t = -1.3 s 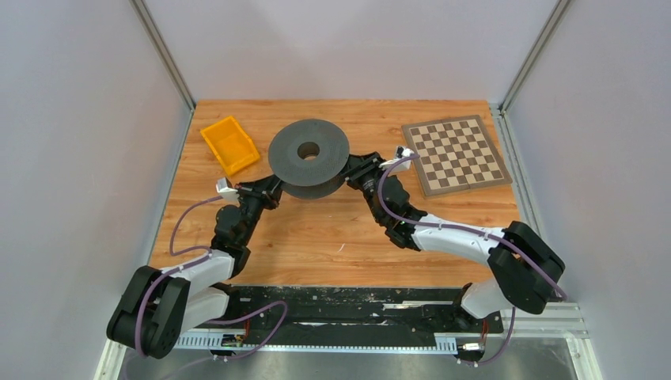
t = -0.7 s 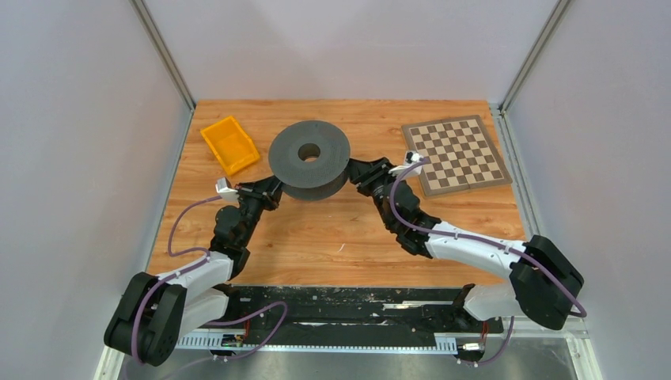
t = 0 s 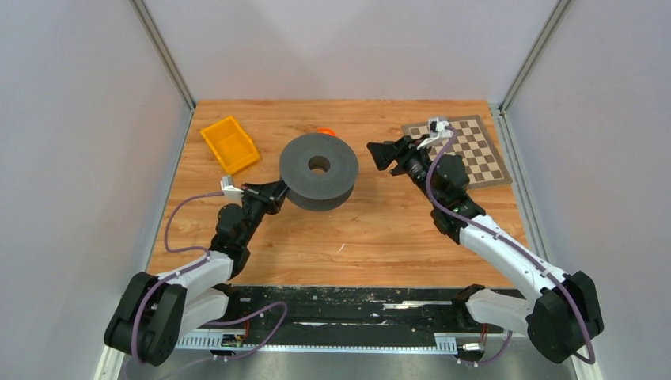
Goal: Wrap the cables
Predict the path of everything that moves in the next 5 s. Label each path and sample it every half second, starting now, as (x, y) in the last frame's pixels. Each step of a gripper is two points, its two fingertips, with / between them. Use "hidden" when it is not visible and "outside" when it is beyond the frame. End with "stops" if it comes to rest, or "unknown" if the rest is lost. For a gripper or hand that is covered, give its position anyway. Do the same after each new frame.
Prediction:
dark grey spool: (319, 171) (327, 178) (329, 180) (327, 185) (322, 189) stops
robot's left gripper: (290, 178)/(290, 178) (299, 181)/(299, 181) (303, 181)/(303, 181) (302, 192)/(303, 188) (298, 199)/(300, 193) (294, 207)/(297, 197) (281, 214)/(285, 200) (275, 202)/(284, 191) (286, 198)/(294, 190) (292, 198)/(301, 191) (293, 196)/(301, 191)
robot's right gripper: (369, 144)/(383, 143) (373, 161)/(386, 158) (376, 169)/(390, 168) (376, 175)/(390, 174) (376, 179)/(389, 178) (373, 184)/(384, 184) (371, 187)/(380, 188) (369, 191)/(374, 194) (357, 182)/(360, 187) (353, 186)/(355, 190) (352, 185)/(354, 189)

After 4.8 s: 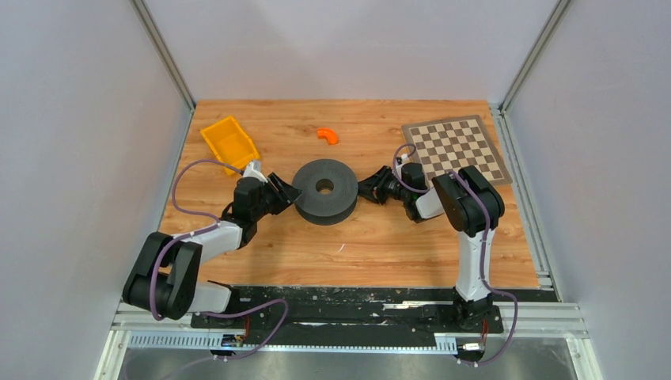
robot's left gripper: (293, 196)/(301, 191) (294, 195)/(302, 190) (294, 195)/(302, 189) (294, 195)/(302, 189) (295, 197)/(303, 191) (296, 198)/(304, 192) (297, 198)/(304, 193) (298, 198)/(305, 192) (297, 197)/(304, 192) (287, 196)/(295, 190) (255, 169)/(279, 166)
robot's right gripper: (353, 185)/(355, 188) (350, 187)/(352, 190) (350, 187)/(352, 191) (349, 189)/(350, 191) (345, 191)/(345, 191) (345, 192)/(345, 192) (341, 197)/(341, 198) (335, 204)/(336, 204) (339, 207)/(339, 208) (358, 199)/(360, 201) (375, 187)/(399, 185)

